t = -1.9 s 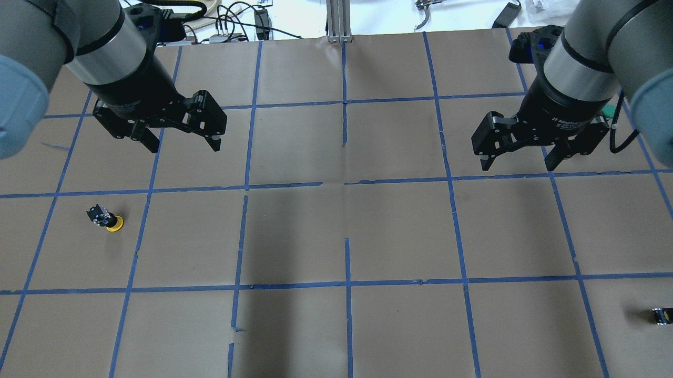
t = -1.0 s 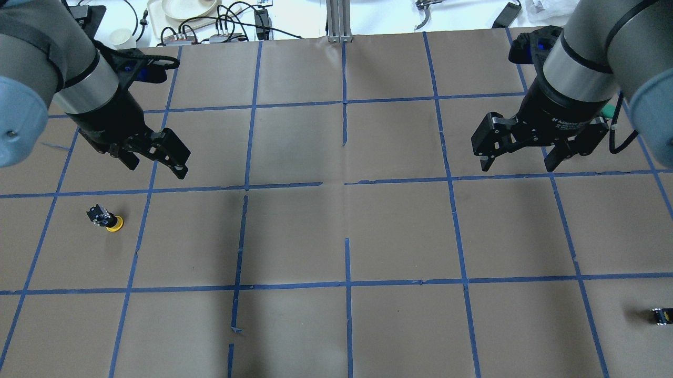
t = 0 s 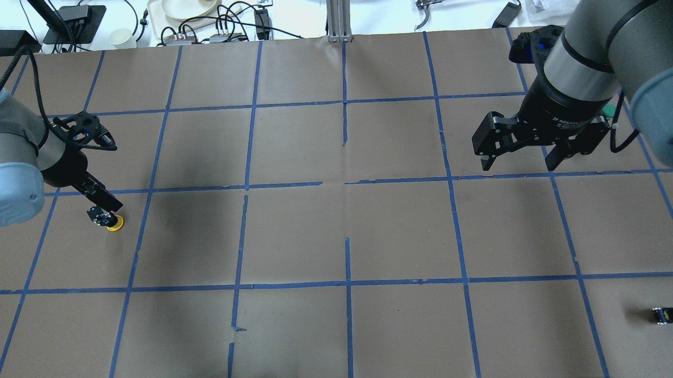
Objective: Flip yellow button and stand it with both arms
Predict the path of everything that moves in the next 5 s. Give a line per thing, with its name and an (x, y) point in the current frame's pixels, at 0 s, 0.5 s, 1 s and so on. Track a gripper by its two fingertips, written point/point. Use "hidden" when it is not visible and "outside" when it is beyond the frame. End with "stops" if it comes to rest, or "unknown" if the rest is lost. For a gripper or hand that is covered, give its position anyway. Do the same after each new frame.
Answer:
yellow push button with black body: (105, 218) (105, 218) (105, 218) (105, 218) (106, 217) (121, 214) (173, 207) (222, 195) (274, 164) (343, 114) (381, 90)
robot's left gripper: (82, 189)/(108, 213) (80, 196)/(102, 220) (85, 203)/(102, 225) (82, 210)/(97, 232) (82, 215)/(92, 229) (86, 213)/(94, 224) (137, 214)/(143, 223) (202, 202)/(204, 205) (270, 169)/(270, 167) (330, 133)/(329, 127) (370, 112)/(369, 104)
robot's right gripper: (488, 168)/(547, 168) (487, 168)/(547, 168) (487, 168)/(547, 167) (487, 168)/(547, 167) (487, 168)/(547, 167) (488, 168)/(547, 167) (488, 165)/(547, 165) (488, 157)/(546, 158) (489, 159)/(548, 159) (490, 153)/(549, 155) (494, 125)/(550, 138)

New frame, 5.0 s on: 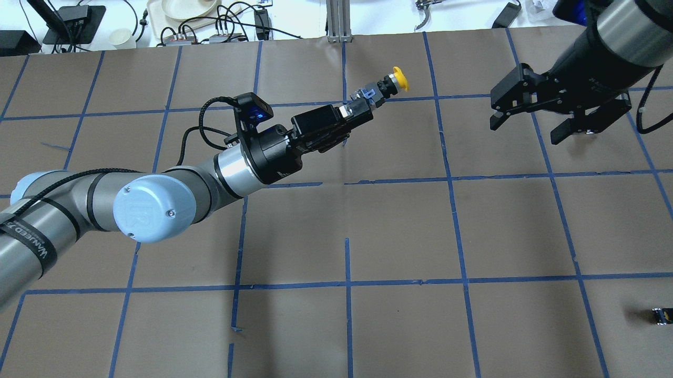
yellow push button with black body: (381, 90) (405, 88) (429, 96) (432, 96) (434, 96) (436, 97) (436, 97) (437, 95) (461, 87) (504, 106) (552, 138)
robot's left gripper: (369, 112)/(368, 104) (397, 108)/(395, 100) (419, 118)/(417, 110) (426, 121)/(425, 113) (427, 121)/(425, 113) (426, 120)/(425, 112) (426, 120)/(425, 112) (424, 122)/(420, 108) (400, 133)/(396, 110) (289, 177)/(294, 167) (185, 195)/(203, 194)
robot's right gripper: (494, 126)/(550, 139) (488, 82)/(535, 116) (457, 37)/(488, 96) (451, 60)/(481, 113) (450, 63)/(477, 112) (436, 61)/(461, 110) (434, 72)/(449, 101) (435, 73)/(448, 98) (461, 63)/(473, 87) (507, 96)/(525, 112) (543, 140)/(561, 142)

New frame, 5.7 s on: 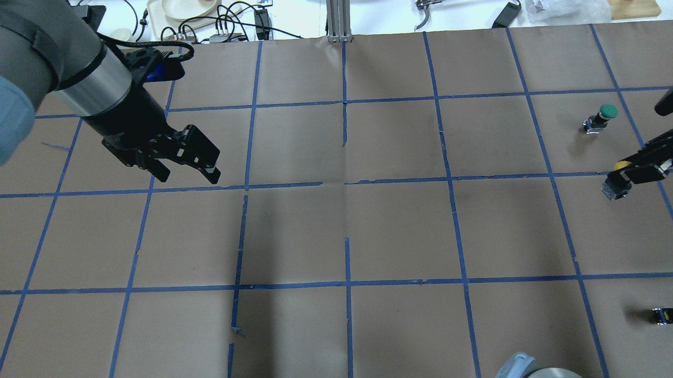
yellow push button with black body: (618, 181) (633, 190) (639, 198) (636, 203) (635, 204) (634, 205) (628, 211) stops
robot's left gripper: (164, 183)/(209, 183) (164, 152)/(220, 154) (146, 142)/(205, 146) stops
robot's right gripper: (613, 176)/(622, 166) (633, 193)/(636, 179) (642, 204)/(642, 188) (636, 210)/(634, 194) (638, 209)/(637, 193) (637, 211)/(635, 195) (641, 217)/(638, 186) (656, 210)/(659, 178) (663, 195)/outside (608, 172)/(649, 161) (526, 150)/(583, 153)

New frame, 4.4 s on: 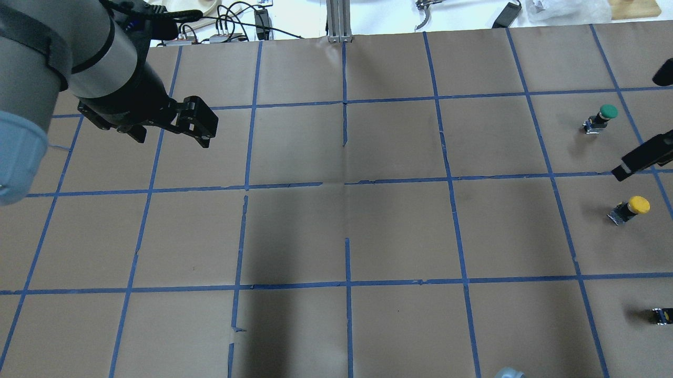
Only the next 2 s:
robot's right gripper: (619, 175)/(657, 162) (535, 153)/(591, 153) (494, 145)/(556, 155) (491, 153)/(553, 164) (493, 154)/(555, 164)

